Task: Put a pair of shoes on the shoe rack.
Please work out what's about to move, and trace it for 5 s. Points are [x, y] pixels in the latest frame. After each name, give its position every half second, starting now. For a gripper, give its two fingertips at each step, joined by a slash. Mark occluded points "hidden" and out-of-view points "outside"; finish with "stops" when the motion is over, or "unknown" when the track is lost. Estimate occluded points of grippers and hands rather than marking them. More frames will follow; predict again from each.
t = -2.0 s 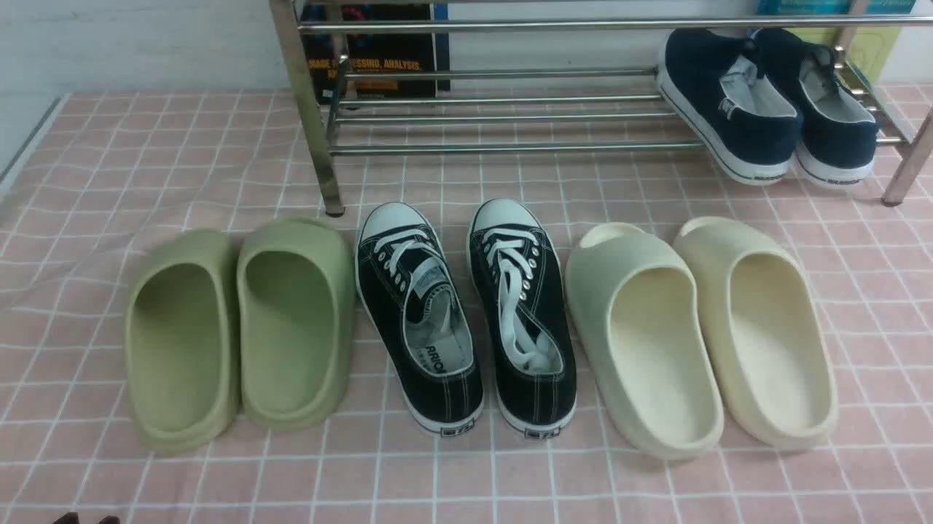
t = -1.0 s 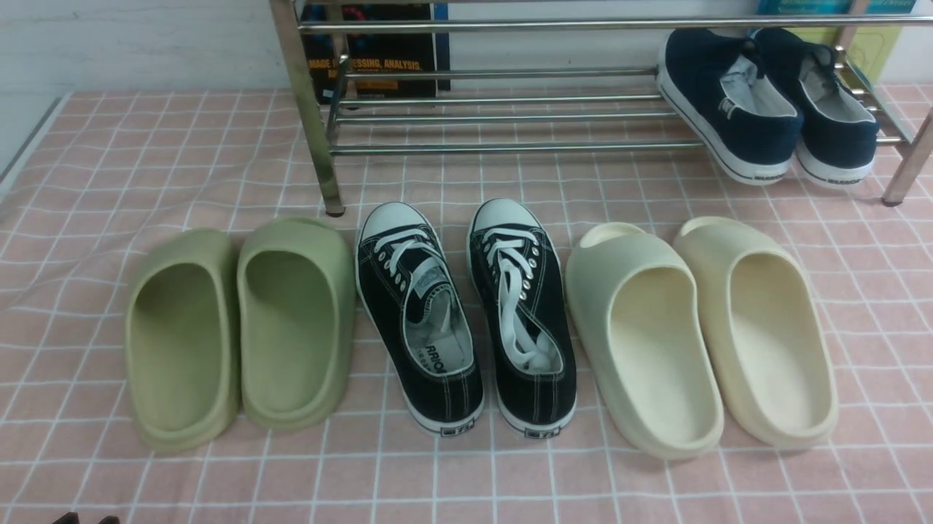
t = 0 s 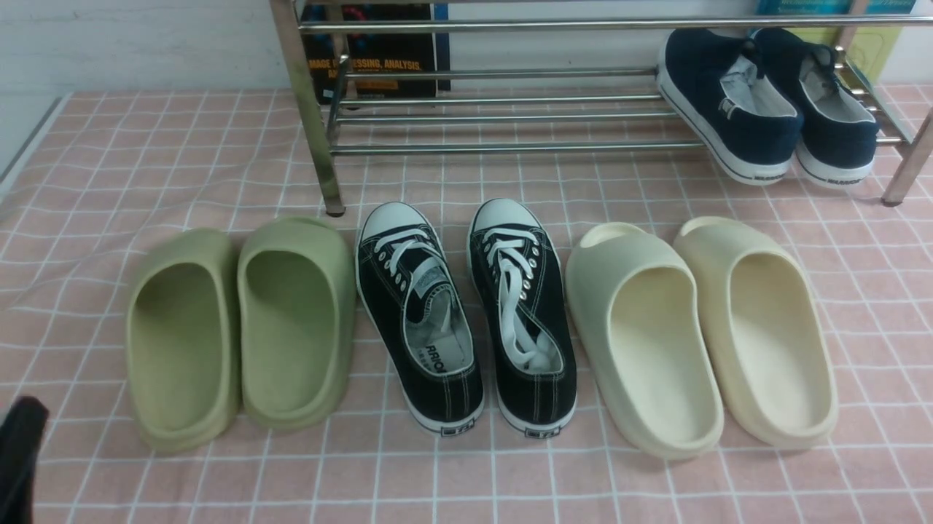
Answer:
black canvas sneaker: [421, 317] [421, 317] [421, 317] [421, 317] [421, 317] [421, 318] [425, 296] [442, 194] [444, 137] [446, 114] [446, 109]
robot's left gripper: outside/[32, 402] outside outside [185, 360]/[216, 353] [420, 292]/[453, 295] [391, 314]/[439, 324] [408, 335]/[419, 336] [432, 165]/[435, 165] [443, 136]/[445, 136] [444, 94]/[451, 93] [431, 68]/[452, 71]

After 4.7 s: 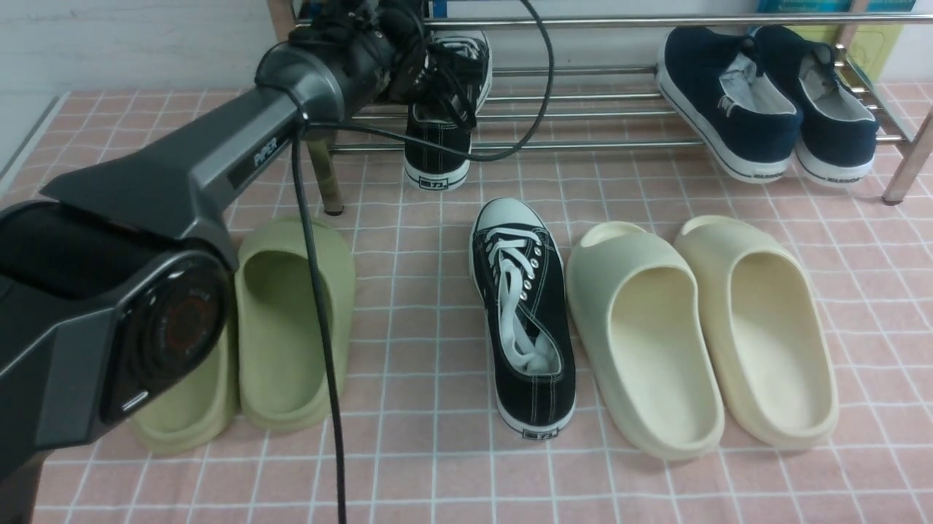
black canvas sneaker: [523, 317] [523, 317] [523, 317] [523, 317] [524, 317] [520, 303] [509, 239] [514, 178] [531, 137] [544, 106] [544, 114]
robot's left gripper: [434, 80]/[460, 79] [467, 9]/[469, 9] [506, 195]/[506, 195] [507, 322]/[518, 323] [505, 339]/[570, 336] [537, 354]/[543, 354] [460, 228]/[464, 228] [509, 143]/[512, 143] [528, 105]/[531, 105] [525, 105]/[533, 103] [517, 100]/[548, 87]

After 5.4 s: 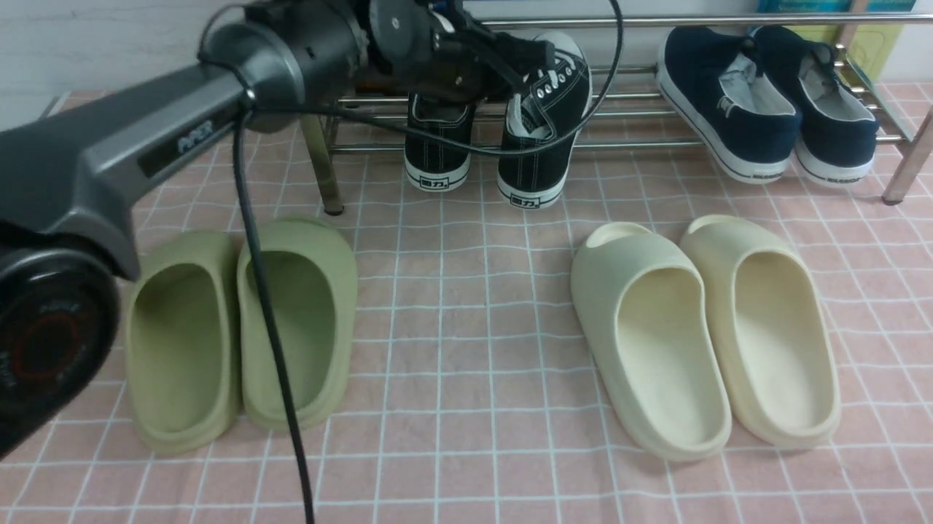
robot's left gripper: [522, 75]/[544, 71] [501, 171]/[502, 171] [541, 177]/[541, 177] [546, 193]/[546, 193] [446, 147]/[447, 148] [200, 256]/[201, 256] [215, 434]/[216, 435] [173, 416]/[175, 417] [17, 455]/[21, 455] [64, 512]/[68, 512] [65, 513]/[67, 514]

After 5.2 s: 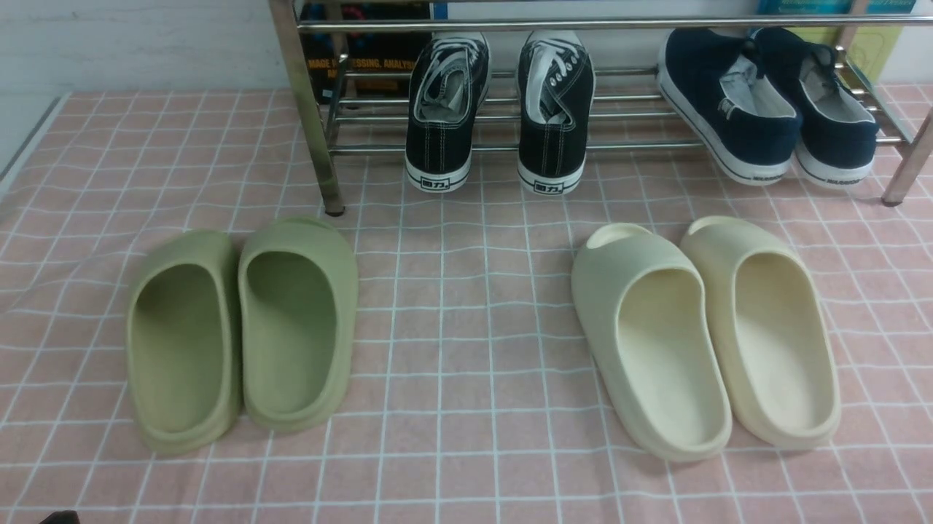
robot's left gripper: [65, 513]/[66, 514] [65, 513]/[67, 514] [65, 513]/[67, 514] [65, 514]/[67, 514] [65, 514]/[67, 514] [79, 515]/[80, 516] [84, 516]/[87, 517] stops

